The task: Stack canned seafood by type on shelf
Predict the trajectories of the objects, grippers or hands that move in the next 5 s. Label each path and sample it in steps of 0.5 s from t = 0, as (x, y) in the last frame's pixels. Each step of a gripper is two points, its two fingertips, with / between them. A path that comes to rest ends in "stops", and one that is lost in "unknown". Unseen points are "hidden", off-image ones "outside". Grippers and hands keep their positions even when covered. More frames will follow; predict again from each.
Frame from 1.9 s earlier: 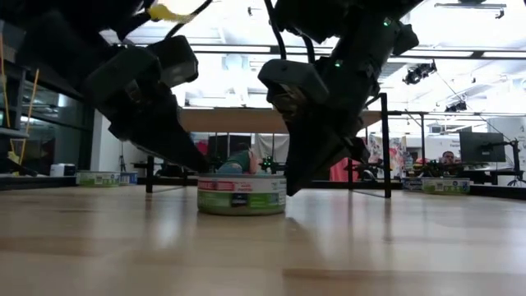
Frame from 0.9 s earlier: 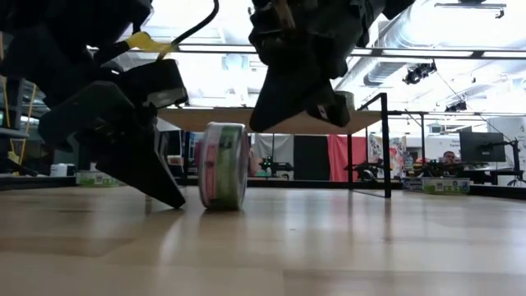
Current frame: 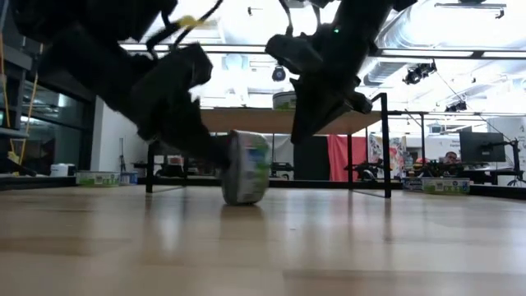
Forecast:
green-labeled tuna can: (246, 168) (259, 168) (260, 167) (249, 164) (248, 143) (298, 56) (289, 37) (287, 53) (297, 68) (304, 79) (304, 79)
robot's left gripper: (227, 150)/(227, 150) (239, 108)/(239, 107) (190, 43)/(190, 43) (188, 46)/(188, 46) (183, 26)/(183, 26) outside outside outside stops
robot's right gripper: (294, 145)/(294, 145) (292, 125)/(292, 125) (242, 57)/(254, 78) (239, 136)/(264, 146) (248, 164)/(261, 168) (308, 31)/(314, 42) (297, 37)/(305, 46) (299, 51)/(304, 62) (300, 60)/(309, 79) (303, 65)/(314, 84) (302, 64)/(315, 86)

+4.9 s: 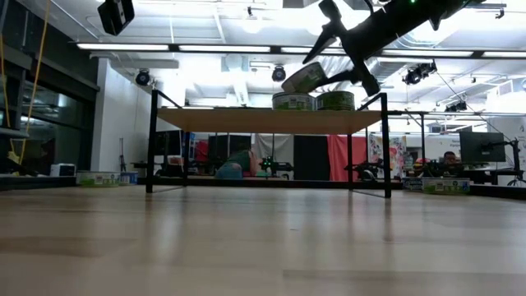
green-labeled tuna can: (304, 79) (303, 79) (293, 81) (298, 86) (298, 86) (298, 86) (298, 86) (298, 86) (298, 86) (298, 86) hidden
green-labeled tuna can: hidden hidden hidden hidden hidden hidden hidden hidden (56, 200) (164, 196) (191, 195)
robot's left gripper: outside outside outside outside outside outside outside outside (94, 139)/(94, 139) (211, 83)/(211, 83) (96, 138)/(96, 138)
robot's right gripper: (303, 64)/(314, 85) (299, 52)/(313, 83) (289, 58)/(305, 89) (297, 66)/(320, 91) (305, 42)/(327, 69) (337, 21)/(359, 61) (370, 110)/(371, 113) (374, 115)/(374, 115) (382, 73)/(382, 73) (389, 81)/(389, 81) (308, 167)/(308, 167)

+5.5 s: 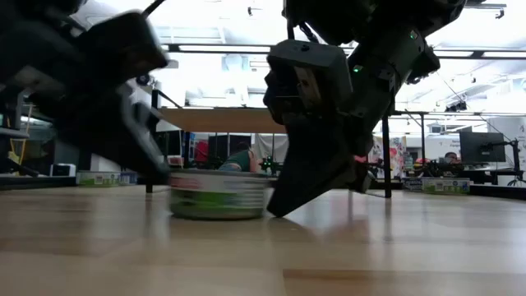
green-labeled tuna can: (218, 195) (248, 197) (259, 196) (235, 163) (239, 163) (244, 164) (248, 164) (248, 164) (246, 164) (247, 134) (264, 89)
robot's left gripper: (158, 162)/(158, 162) (202, 115)/(202, 115) (215, 166)/(215, 166) (199, 183)/(199, 183) (219, 163)/(219, 163) (248, 124)/(248, 124) (237, 59)/(237, 59) outside outside outside outside
robot's right gripper: (274, 218)/(274, 218) (326, 214)/(326, 214) (291, 195)/(291, 195) (263, 130)/(263, 130) (253, 121)/(253, 121) (247, 115)/(247, 115) (256, 60)/(256, 60) (227, 58)/(237, 87) (242, 110)/(257, 129) (251, 150)/(266, 165) (282, 73)/(284, 87)

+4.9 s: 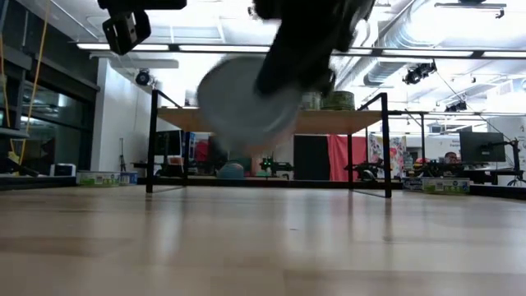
green-labeled tuna can: (249, 104) (322, 26) (315, 61) (292, 73) (291, 79) (293, 80) (293, 82) hidden hidden hidden hidden
robot's left gripper: outside outside (154, 15)/(154, 15) (133, 1)/(133, 1) (141, 6)/(141, 6) (141, 6)/(141, 6) (141, 6)/(141, 6) (141, 6)/(141, 6) (142, 3)/(142, 3) (158, 15)/(158, 15) (160, 16)/(160, 16)
robot's right gripper: (260, 98)/(264, 110) (325, 22)/(331, 30) (310, 47)/(317, 55) (287, 72)/(294, 81) (289, 75)/(297, 84) (288, 76)/(304, 92) (289, 77)/(307, 94) (294, 81)/(313, 96) (338, 50)/(362, 65) (485, 78)/(514, 76) (480, 154)/(512, 146)

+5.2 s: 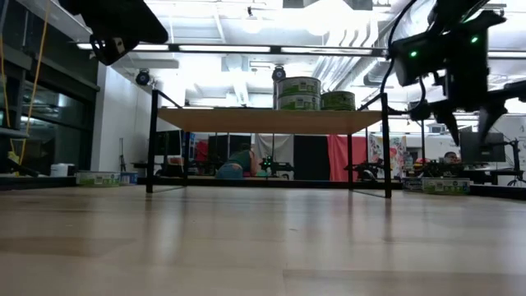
green-labeled tuna can: (446, 186) (446, 186) (446, 186) (448, 186) (457, 187) (462, 189) (464, 191) (422, 194) (264, 196) (180, 197) (168, 197)
robot's left gripper: (163, 18)/(163, 18) (163, 18)/(163, 18) (163, 18)/(163, 18) (163, 18)/(163, 18) (163, 18)/(163, 18) (163, 18)/(163, 18) (163, 18)/(163, 18) (163, 18)/(163, 18) (161, 17)/(161, 17) (165, 57)/(165, 57) (140, 108)/(140, 107)
robot's right gripper: (460, 145)/(480, 142) (448, 156)/(448, 156) (454, 173)/(454, 173) (460, 183)/(460, 183) (475, 182)/(475, 182) (471, 183)/(471, 183) (489, 189)/(489, 189) (456, 198)/(456, 198) (307, 189)/(307, 189) (226, 65)/(226, 65) (282, 145)/(282, 145)

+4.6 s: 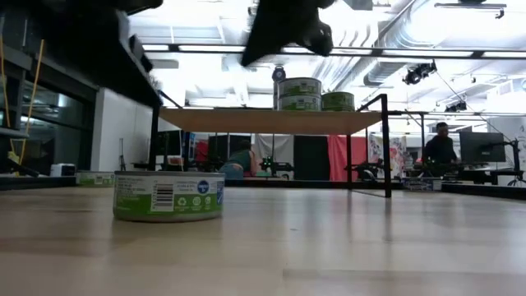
green-labeled tuna can: (168, 197) (168, 197) (168, 197) (161, 191) (152, 167) (173, 162) (173, 162) (163, 162) (166, 162) (196, 92) (296, 11)
robot's left gripper: (156, 82)/(156, 82) (138, 102)/(137, 102) (129, 149)/(129, 149) (119, 157)/(119, 157) (108, 170)/(108, 170) (94, 186)/(94, 186) (93, 188)/(93, 188) (92, 191)/(92, 191) (92, 191)/(92, 191) (44, 161)/(44, 161) (152, 3)/(152, 3)
robot's right gripper: (240, 67)/(240, 67) (276, 156)/(276, 156) (256, 183)/(256, 183) (222, 186)/(222, 186) (168, 106)/(168, 106) (165, 69)/(165, 69) outside/(161, 0) (211, 43)/(197, 70) (195, 163)/(175, 162) (206, 80)/(199, 87) (297, 2)/outside

